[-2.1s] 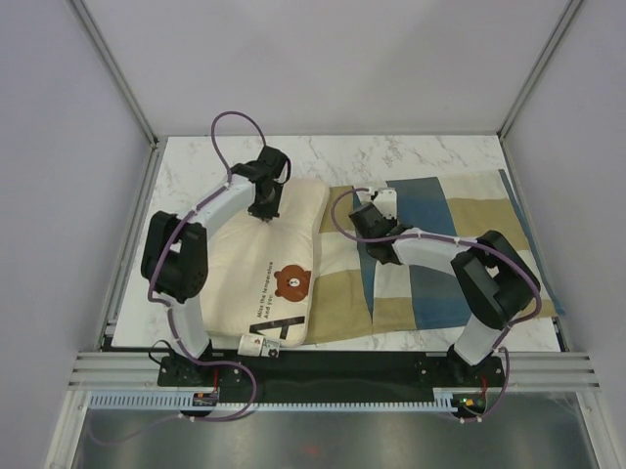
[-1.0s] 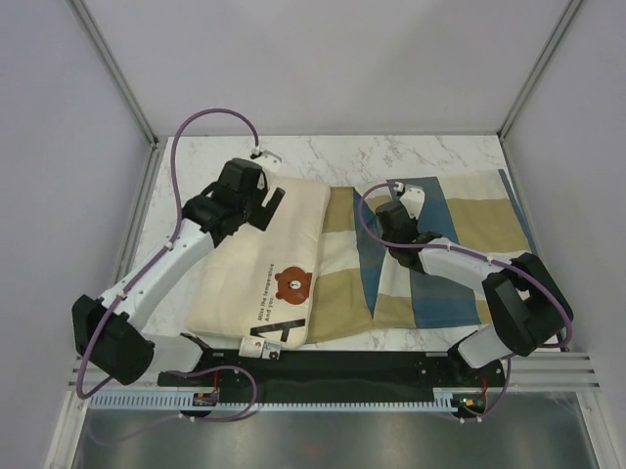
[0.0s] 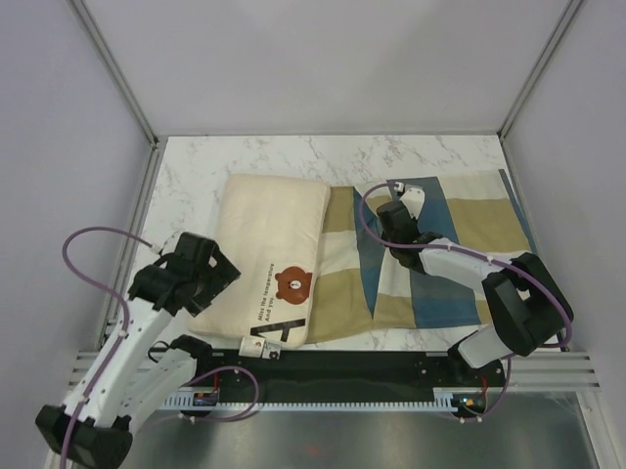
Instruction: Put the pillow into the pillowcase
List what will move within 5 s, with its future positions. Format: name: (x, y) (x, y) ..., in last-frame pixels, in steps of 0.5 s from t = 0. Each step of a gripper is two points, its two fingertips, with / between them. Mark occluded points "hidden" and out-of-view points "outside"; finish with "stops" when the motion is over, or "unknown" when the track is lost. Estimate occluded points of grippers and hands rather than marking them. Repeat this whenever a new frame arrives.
cream pillow with bear print: (264, 260) (259, 251) (254, 242) (249, 233) (249, 226) (245, 231) (242, 231) (238, 231) (230, 227) (226, 216) (257, 227)
blue, tan and cream checked pillowcase: (411, 258) (408, 258) (404, 258) (401, 258) (401, 258) (401, 256) (401, 256) (401, 256) (399, 253) stops
robot's left gripper: (210, 301)/(236, 276) (212, 325)/(234, 296) (230, 294)/(230, 294) (212, 239)/(212, 239) (208, 221)/(208, 221) (161, 206)/(198, 191) (239, 195)/(272, 203) (290, 190)/(316, 209) (282, 201)/(291, 207) (270, 183)/(270, 183) (298, 219)/(298, 219)

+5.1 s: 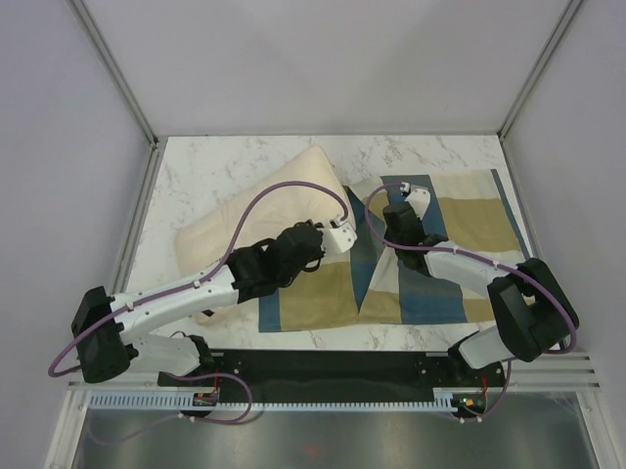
cream pillow with bear print: (268, 231) (278, 245) (291, 252) (291, 258) (294, 252) (300, 239) (298, 236) (298, 236) (300, 235) (303, 235) (305, 235)
blue, tan and cream checked pillowcase: (396, 251) (396, 249) (395, 245) (395, 243) (394, 240) (395, 239) (396, 237) (396, 237) (397, 237) (400, 237) (402, 235)
robot's left gripper: (304, 231)/(304, 231) (324, 258)/(324, 258) (329, 272)/(329, 272) (327, 286)/(327, 286) (337, 259)/(337, 259) (345, 259)/(345, 259) (343, 251)/(343, 251) (343, 250)/(343, 250) (344, 250)/(344, 250) (351, 250)/(351, 250) (352, 242)/(354, 246)
robot's right gripper: (395, 231)/(395, 231) (389, 217)/(389, 217) (386, 209)/(386, 209) (392, 206)/(392, 206) (391, 215)/(391, 215) (388, 221)/(389, 221) (390, 238)/(408, 240) (389, 249)/(404, 251) (392, 250)/(392, 250) (392, 246)/(392, 246) (379, 241)/(379, 241)

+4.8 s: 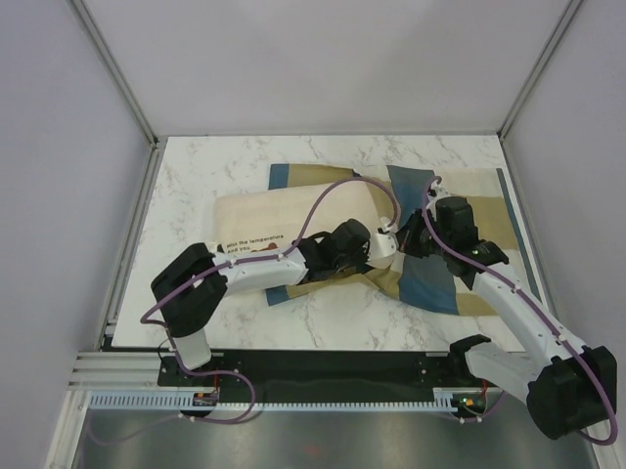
cream pillow with bear print: (304, 235) (307, 235) (308, 235) (308, 235) (307, 236) (305, 237) (305, 237) (305, 237) (313, 238) (326, 238) (337, 240)
blue, tan and cream checked pillowcase: (401, 236) (402, 234) (402, 234) (401, 234) (400, 236) (398, 244) (400, 245) (400, 245) (403, 246) (410, 247) (415, 253)
robot's left gripper: (352, 247)/(352, 247) (352, 231)/(363, 248) (341, 222)/(357, 247) (338, 240)/(351, 262) (341, 246)/(352, 261) (348, 238)/(361, 253) (307, 203)/(334, 217) (240, 197)/(272, 193) (206, 233)/(233, 215) (232, 241)/(243, 232) (283, 228)/(285, 227)
robot's right gripper: (386, 242)/(386, 242) (383, 242)/(393, 245) (403, 237)/(419, 241) (408, 242)/(410, 243) (393, 240)/(393, 240) (368, 243)/(368, 243) (377, 235)/(391, 237) (360, 223)/(383, 220) (364, 229)/(385, 225) (368, 234)/(368, 234) (349, 231)/(349, 231)

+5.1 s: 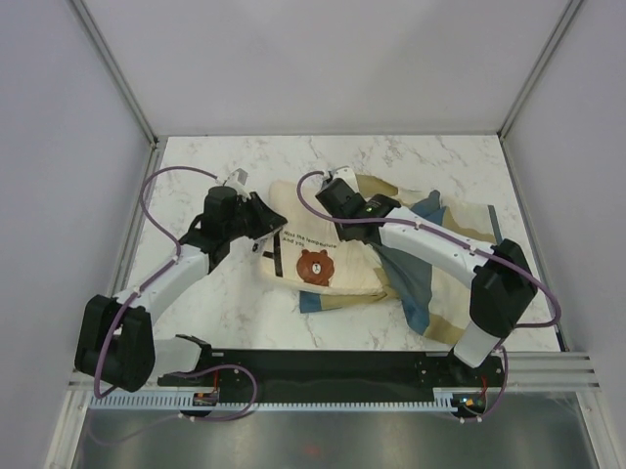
cream pillow with bear print: (337, 241) (317, 239) (317, 239) (318, 240) (332, 235) (354, 224) (359, 224) (359, 224) (359, 224) (356, 246) (355, 275)
blue, tan and cream checked pillowcase: (416, 257) (408, 260) (408, 260) (407, 260) (416, 249) (441, 227) (450, 219) (450, 219) (450, 219) (444, 257) (436, 307)
robot's left gripper: (284, 222)/(286, 221) (288, 224)/(292, 222) (247, 225)/(271, 211) (247, 240)/(270, 225) (268, 234)/(280, 228) (274, 223)/(286, 218) (269, 226)/(290, 217) (270, 234)/(292, 225) (273, 239)/(294, 229) (278, 248)/(298, 238) (287, 249)/(304, 241)
robot's right gripper: (350, 229)/(350, 229) (382, 243)/(408, 239) (367, 205)/(395, 200) (401, 211)/(401, 211) (340, 194)/(340, 194) (342, 209)/(362, 200) (340, 289)/(365, 273) (338, 296)/(361, 284) (345, 281)/(345, 281) (290, 291)/(290, 291) (273, 305)/(273, 305)

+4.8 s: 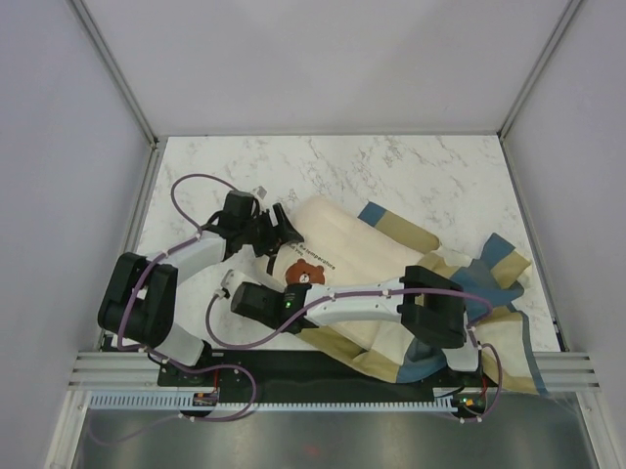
cream pillow with bear print: (352, 275) (361, 270) (367, 254) (351, 263) (336, 273) (320, 282) (313, 287) (318, 287) (332, 284) (339, 284) (338, 284)
blue, tan and cream checked pillowcase: (435, 306) (431, 311) (397, 322) (366, 329) (353, 335) (341, 341) (335, 344) (337, 345) (341, 348) stops
robot's left gripper: (283, 249)/(303, 240) (297, 242)/(307, 236) (326, 195)/(328, 195) (319, 186)/(320, 186) (307, 223)/(309, 223) (298, 246)/(298, 246) (298, 252)/(298, 252) (303, 255)/(303, 255) (273, 240)/(302, 255) (250, 235)/(281, 238) (253, 247)/(282, 252)
robot's right gripper: (269, 308)/(269, 308) (281, 289)/(281, 289) (268, 249)/(268, 249) (264, 219)/(264, 219) (276, 257)/(276, 257) (315, 262)/(343, 236) (326, 214)/(363, 215) (302, 229)/(338, 241) (339, 242)/(339, 242) (369, 252)/(369, 252) (367, 254)/(367, 254)

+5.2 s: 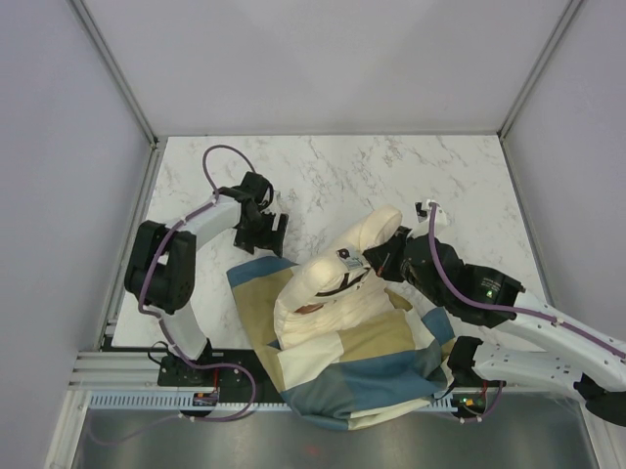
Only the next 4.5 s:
cream pillow with bear print: (337, 284) (337, 284) (327, 246) (312, 189) (281, 157) (274, 199) (301, 215) (318, 221) stops
blue, tan and cream checked pillowcase: (343, 349) (343, 349) (334, 307) (320, 243) (251, 206) (246, 252) (245, 265) stops
robot's left gripper: (255, 253)/(281, 256) (278, 269)/(278, 269) (281, 230)/(281, 230) (261, 154)/(261, 154) (251, 121)/(251, 121) (232, 124)/(235, 128) (204, 179)/(241, 171) (185, 244)/(213, 222) (203, 284)/(218, 257) (217, 261)/(222, 249)
robot's right gripper: (367, 254)/(367, 254) (368, 253)/(368, 253) (356, 231)/(356, 231) (331, 167)/(331, 167) (299, 126)/(299, 126) (302, 159)/(302, 159) (335, 190)/(335, 190) (356, 201)/(356, 201) stops

